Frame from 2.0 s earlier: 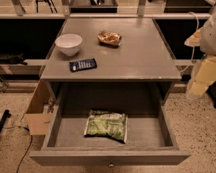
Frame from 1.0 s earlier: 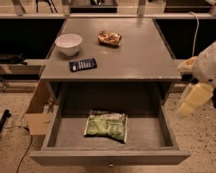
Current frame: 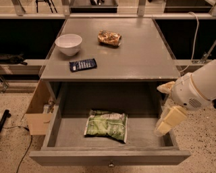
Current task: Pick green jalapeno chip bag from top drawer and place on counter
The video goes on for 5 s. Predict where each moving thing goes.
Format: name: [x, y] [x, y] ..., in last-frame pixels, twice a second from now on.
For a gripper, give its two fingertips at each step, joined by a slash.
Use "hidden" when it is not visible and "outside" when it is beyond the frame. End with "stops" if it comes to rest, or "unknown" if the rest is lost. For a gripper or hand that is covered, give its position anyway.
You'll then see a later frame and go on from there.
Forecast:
robot gripper: [157, 134]/[157, 89] [150, 134]/[150, 93] [136, 133]/[141, 98] [130, 129]/[144, 100] [128, 127]/[146, 100] [127, 128]/[145, 102] [122, 133]/[141, 106] [112, 137]/[131, 110] [101, 137]/[119, 111] [103, 136]/[121, 112] [106, 134]/[121, 115]

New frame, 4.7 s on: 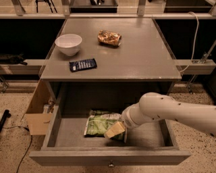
green jalapeno chip bag: [106, 125] [105, 126] [101, 127] [101, 127] [104, 126] [109, 126] [114, 125] [135, 121] [147, 117] [147, 112] [152, 100]
robot gripper: [105, 136]/[122, 114] [106, 134]/[121, 116] [109, 130]/[117, 120] [111, 126]/[115, 121] [115, 124]/[118, 121] [120, 123]/[122, 120] [125, 121]/[127, 119] [142, 116]/[144, 114] [151, 112]/[153, 109] [150, 106]/[152, 103] [157, 91]/[159, 88]

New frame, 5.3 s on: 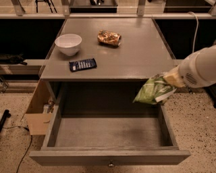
green jalapeno chip bag: [156, 90] [171, 74] [175, 72] [164, 60] [152, 46] [153, 44] [151, 49] [147, 49] [144, 48] [140, 52] [137, 63]
robot gripper: [163, 77]/[165, 74] [177, 61]/[178, 58] [180, 59]/[182, 56] [168, 46]/[170, 43] [154, 30]/[156, 27] [155, 30]/[157, 27] [155, 34]/[157, 31] [151, 35]/[153, 32] [146, 35]/[148, 33] [143, 40]/[145, 38] [141, 54]/[143, 51]

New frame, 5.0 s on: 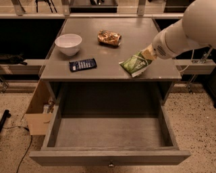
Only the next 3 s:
green jalapeno chip bag: [137, 63] [136, 62] [137, 58] [140, 54] [141, 52] [141, 52] [140, 54]
robot gripper: [141, 54]/[143, 51] [140, 52]/[142, 49] [141, 47]/[143, 45] [143, 41]/[145, 39] [143, 40]/[145, 38] [143, 40]/[145, 38] [142, 42]/[146, 37]

